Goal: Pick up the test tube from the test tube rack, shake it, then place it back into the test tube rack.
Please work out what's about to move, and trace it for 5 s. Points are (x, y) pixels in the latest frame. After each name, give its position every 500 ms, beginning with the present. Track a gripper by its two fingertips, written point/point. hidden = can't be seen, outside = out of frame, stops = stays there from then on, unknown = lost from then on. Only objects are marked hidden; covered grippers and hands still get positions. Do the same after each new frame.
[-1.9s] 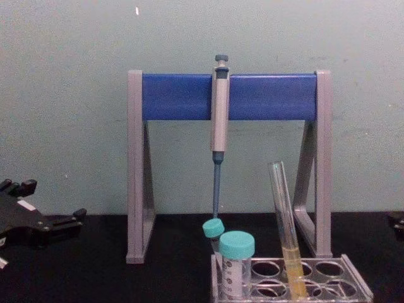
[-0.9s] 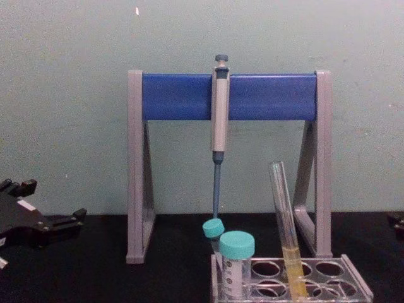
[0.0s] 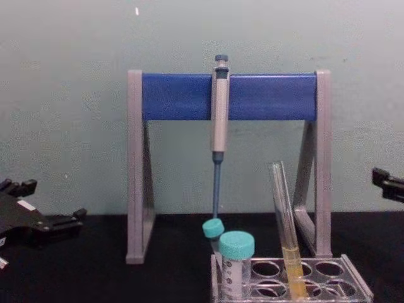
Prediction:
glass test tube with yellow liquid: (288, 235) (288, 235) (288, 235) (288, 235) (288, 235) (288, 235) (289, 235) (289, 235) (291, 234) (296, 210) (311, 167)
robot's right gripper: (378, 175)/outside (315, 188)/(356, 157) (271, 200)/(310, 173) (259, 204)/(300, 185) (260, 206)/(301, 183) (259, 207)/(299, 184) (261, 205)/(296, 185) (271, 199)/(287, 190) (275, 197)/(285, 192) (283, 171)/(293, 166) (313, 90)/(324, 86)

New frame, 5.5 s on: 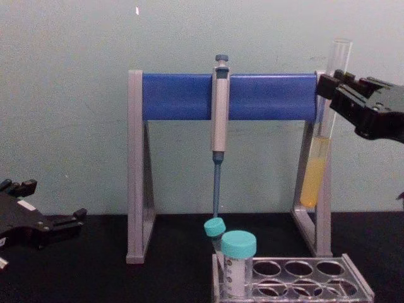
glass test tube with yellow liquid: (325, 123) (321, 122) (324, 139) (367, 158) (353, 125) (318, 136) (362, 170) (344, 148) (326, 136) (341, 150) (359, 143)
robot's right gripper: (323, 83)/(334, 79) (319, 82)/(330, 77) (324, 91)/(331, 87) (357, 123)/(364, 114) (349, 87)/(360, 81) (319, 86)/(326, 85) (357, 124)/(361, 118) (354, 119)/(362, 111) (314, 87)/(322, 83) (343, 107)/(348, 103) (359, 99)/(366, 94)

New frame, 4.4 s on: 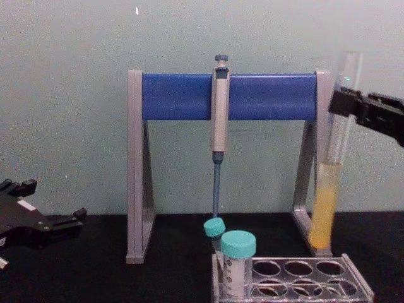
glass test tube with yellow liquid: (336, 150) (364, 147) (340, 126) (324, 130) (322, 135) (320, 141) (314, 161) (307, 189) (302, 206) (299, 220) (296, 232)
robot's right gripper: (334, 99)/(339, 96) (360, 105)/(367, 100) (340, 80)/(348, 76) (320, 88)/(327, 83) (318, 91)/(325, 86) (317, 95)/(325, 90) (310, 117)/(317, 112) (301, 146)/(308, 141) (294, 168)/(301, 162) (290, 184)/(297, 178) (287, 196)/(294, 189)

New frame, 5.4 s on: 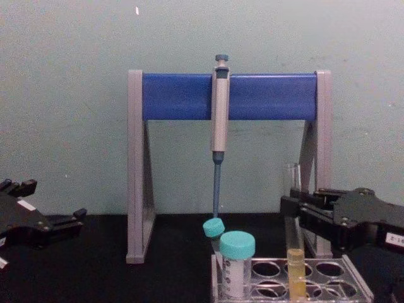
glass test tube with yellow liquid: (295, 236) (295, 237) (295, 237) (292, 236) (286, 236) stops
robot's right gripper: (284, 202)/(291, 195) (284, 204)/(291, 197) (284, 204)/(291, 198) (284, 204)/(291, 198) (275, 211)/(295, 192) (272, 216)/(301, 188) (275, 206)/(305, 177) (345, 135)/(391, 121) (369, 226)/outside (369, 231)/outside (369, 230)/outside

